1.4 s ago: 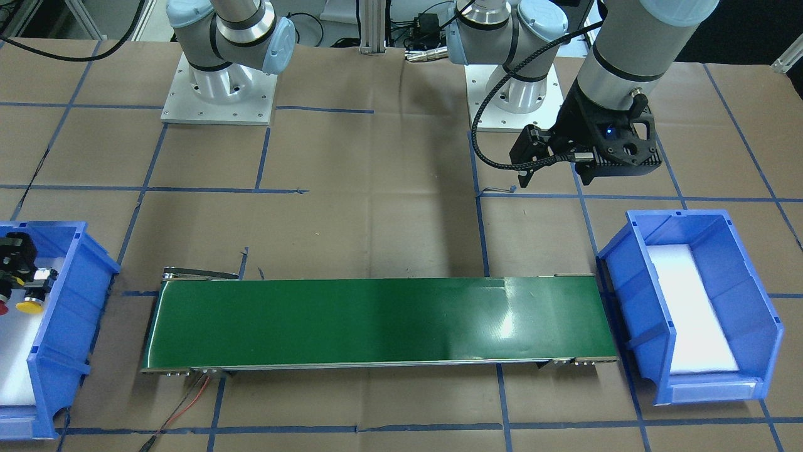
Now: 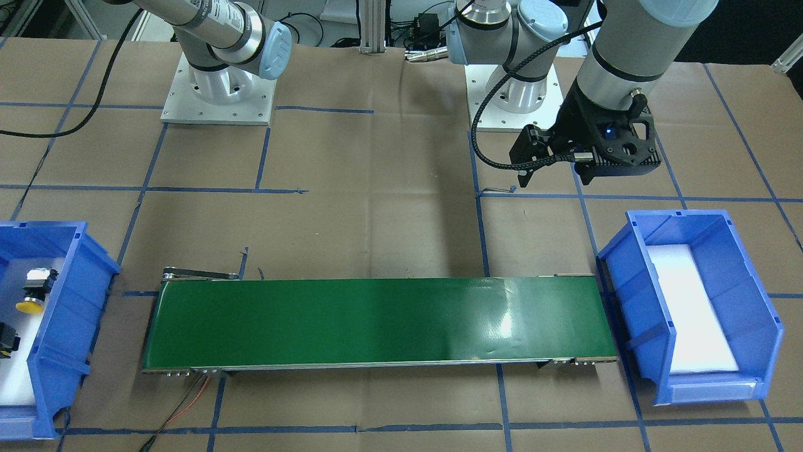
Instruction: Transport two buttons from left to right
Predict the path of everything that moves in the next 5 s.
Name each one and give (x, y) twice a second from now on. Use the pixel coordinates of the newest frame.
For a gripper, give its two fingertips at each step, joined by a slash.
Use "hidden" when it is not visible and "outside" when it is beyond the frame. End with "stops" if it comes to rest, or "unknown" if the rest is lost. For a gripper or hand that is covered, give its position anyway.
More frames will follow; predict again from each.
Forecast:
robot's right gripper: (16, 345)/outside (30, 343)/(6, 345) (32, 339)/(8, 341) (35, 337)/outside (8, 329)/outside outside (95, 230)/(21, 225) (238, 193)/(171, 186) (239, 149)/(173, 144) (244, 154)/(179, 155) (243, 152)/(178, 153)

